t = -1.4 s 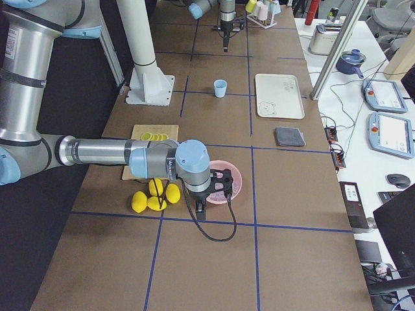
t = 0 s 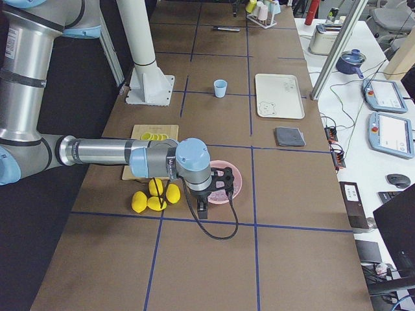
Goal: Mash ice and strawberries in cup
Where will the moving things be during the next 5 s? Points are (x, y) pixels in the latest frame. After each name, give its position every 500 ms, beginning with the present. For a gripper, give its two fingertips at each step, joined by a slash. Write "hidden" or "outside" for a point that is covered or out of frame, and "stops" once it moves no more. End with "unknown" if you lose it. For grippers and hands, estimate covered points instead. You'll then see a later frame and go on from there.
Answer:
metal muddler with black tip: (226, 29) (226, 29) (226, 29) (229, 29) (236, 29) (243, 29) (243, 32) (237, 38) (230, 44) (224, 55) (220, 64)
robot's left gripper: (236, 13)/(234, 19) (234, 22)/(233, 27) (232, 28)/(231, 33) (233, 30)/(232, 34) (236, 32)/(235, 34) (249, 31)/(247, 32) (259, 28)/(256, 29) (252, 27)/(247, 27) (239, 34)/(234, 34) (224, 50)/(219, 51) (224, 59)/(220, 60)

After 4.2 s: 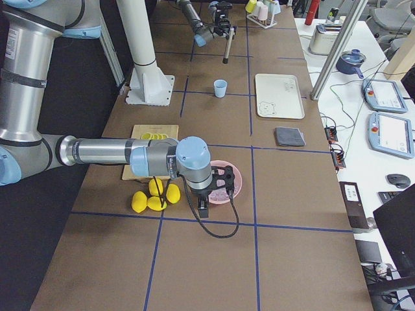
metal muddler with black tip: (228, 46) (221, 60) (220, 66) (220, 71) (220, 76) (221, 73) (224, 64) (225, 57) (229, 49) (239, 37) (245, 24)
robot's left gripper: (233, 40)/(228, 40) (224, 54)/(219, 55) (224, 60)/(220, 61) (225, 66)/(221, 67) (224, 69)/(220, 70) (226, 66)/(221, 67) (230, 57)/(225, 59) (230, 53)/(225, 55) (230, 55)/(226, 57) (241, 45)/(237, 48) (251, 24)/(248, 27)

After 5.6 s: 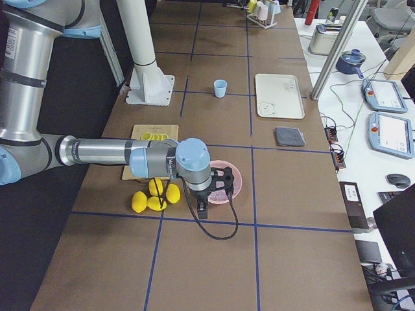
metal muddler with black tip: (236, 6) (231, 14) (226, 21) (222, 27) (220, 30) stops
robot's left gripper: (243, 9)/(242, 12) (237, 10)/(237, 12) (232, 20)/(232, 22) (228, 30)/(228, 32) (227, 32)/(226, 34) (228, 28)/(227, 34) (231, 17)/(229, 23) (231, 0)/(229, 6) outside outside outside

